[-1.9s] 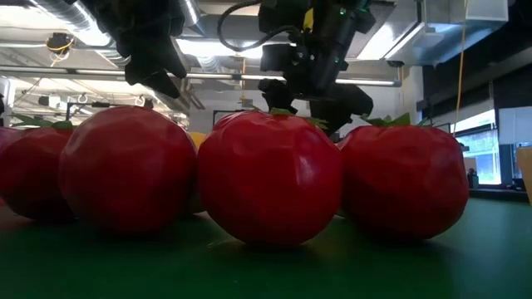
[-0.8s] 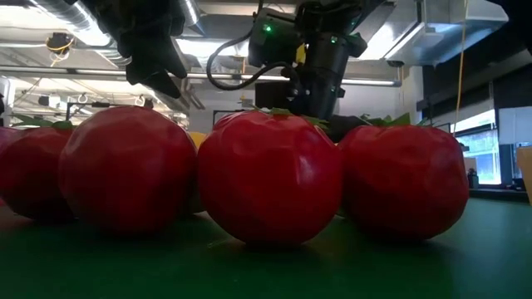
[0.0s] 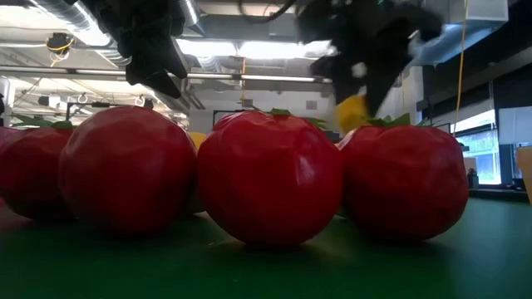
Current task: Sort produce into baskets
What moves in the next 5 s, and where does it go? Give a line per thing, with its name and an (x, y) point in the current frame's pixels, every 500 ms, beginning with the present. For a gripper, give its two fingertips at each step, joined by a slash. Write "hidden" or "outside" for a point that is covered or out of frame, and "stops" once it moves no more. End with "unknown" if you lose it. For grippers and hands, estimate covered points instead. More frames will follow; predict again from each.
robot's right gripper: (374, 109)/(352, 114) outside outside outside outside (330, 73)/(335, 87) (270, 110)/(275, 112) (261, 147)/(266, 144) (254, 160)/(258, 158) (249, 174)/(254, 171) (253, 189)/(256, 185)

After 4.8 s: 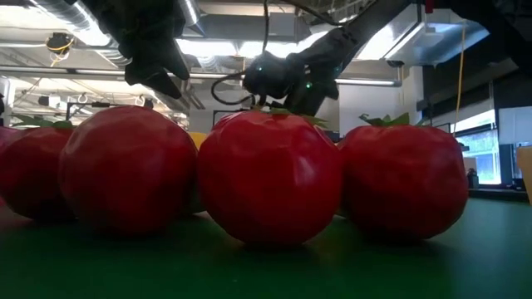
robot's right gripper: (252, 190)/(257, 184) (254, 187)/(256, 184) (256, 168)/(256, 166) (288, 130)/(283, 131) (386, 43)/(371, 55) outside outside outside outside outside outside

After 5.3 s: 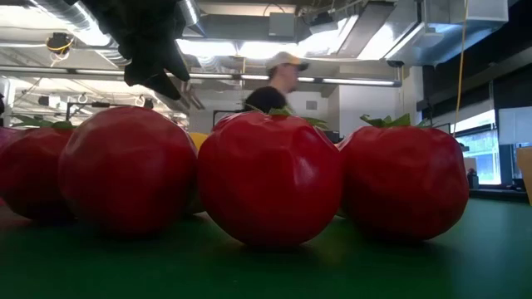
robot's left gripper: (180, 98)/(188, 81) (152, 67)/(162, 52) (124, 69)/(130, 46) (128, 90)/(135, 66) (126, 98)/(134, 75) (125, 100)/(133, 78) (123, 104)/(131, 82) stops
robot's right gripper: outside (472, 17)/(450, 36) (379, 64)/(367, 72) (306, 98)/(306, 104) (280, 121)/(278, 128) (280, 167)/(284, 166) (287, 183)/(291, 179) (290, 192)/(294, 188) (289, 196)/(291, 194) (277, 184)/(279, 184) (230, 121)/(233, 121)

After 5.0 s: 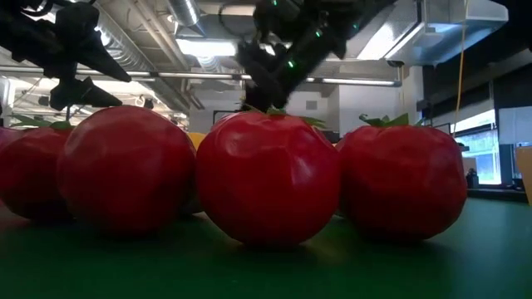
robot's right gripper: (230, 121)/(233, 121) (189, 89)/(192, 90) (186, 123)/(190, 123) (183, 130)/(192, 132) (180, 111)/(193, 115) (208, 120)/(207, 122) (209, 151)/(211, 148) (204, 165)/(208, 161) (194, 164)/(199, 160) (194, 185)/(201, 180) (212, 195)/(217, 190)

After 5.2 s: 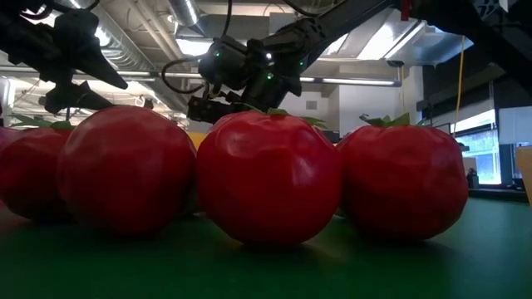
robot's right gripper: (201, 191)/(207, 185) (203, 191)/(206, 189) (203, 182)/(204, 182) (190, 139)/(191, 139) (181, 117)/(183, 117) (181, 120)/(189, 118) (193, 127)/(193, 130) (200, 150)/(198, 149) (200, 177)/(200, 174) (196, 187)/(198, 184) (201, 190)/(202, 188)

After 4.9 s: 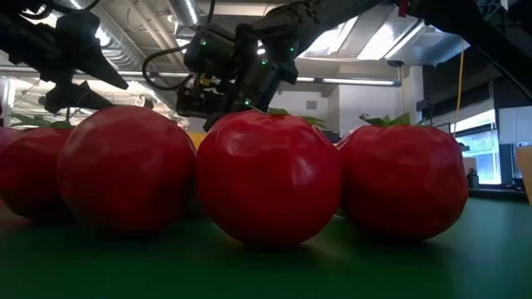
robot's right gripper: (199, 190)/(201, 187) (202, 187)/(202, 187) (204, 165)/(204, 164) (183, 123)/(184, 123) (186, 121)/(190, 120) (204, 137)/(210, 136) (237, 160)/(237, 161) (238, 181)/(239, 181) (242, 182)/(242, 182) (241, 192)/(241, 190) (243, 191)/(243, 191)

